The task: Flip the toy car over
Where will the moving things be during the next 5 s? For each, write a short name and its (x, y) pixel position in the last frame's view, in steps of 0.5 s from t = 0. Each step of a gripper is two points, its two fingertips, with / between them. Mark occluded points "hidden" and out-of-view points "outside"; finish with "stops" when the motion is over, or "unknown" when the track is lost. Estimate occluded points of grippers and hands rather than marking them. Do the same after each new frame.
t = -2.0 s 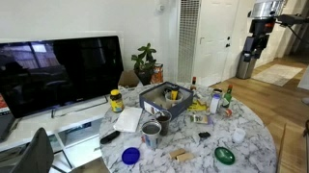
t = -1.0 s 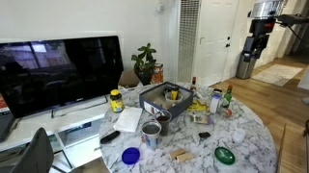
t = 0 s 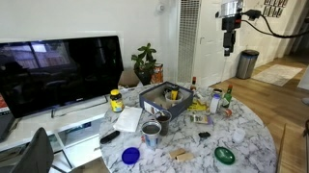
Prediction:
gripper: (231, 53)/(228, 56) (231, 51)/(228, 55) (213, 68)/(214, 74) (206, 98)/(213, 106) (207, 101)/(213, 109) (200, 123)/(210, 131) (198, 136)/(209, 145) (198, 134)/(208, 143) stops

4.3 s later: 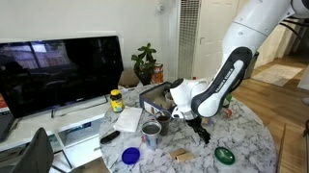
small dark toy car: (204, 136) (204, 136) (204, 136) (204, 136) (205, 135) (203, 130) (197, 127) (194, 127) (193, 131) (192, 137) (191, 137)
gripper: (197, 132)/(207, 142) (196, 132)/(206, 142) (197, 132)/(206, 142) (199, 134)/(205, 140) (200, 135)/(203, 138) (198, 128)/(201, 131) (192, 125)/(195, 128) (190, 124)/(193, 127) (190, 127)/(193, 130) (189, 134)/(193, 137) (187, 133)/(191, 136)

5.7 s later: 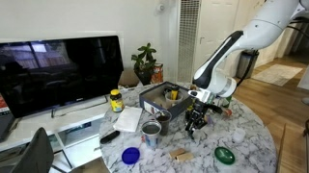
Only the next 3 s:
small dark toy car: (191, 136) (193, 134) (197, 135) (201, 136) (205, 137) stops
gripper: (187, 131)/(191, 134) (191, 129)/(195, 131) (204, 132)/(208, 135) (206, 133)/(211, 137) (205, 123)/(214, 132) (210, 113)/(214, 120) (210, 104)/(208, 111)

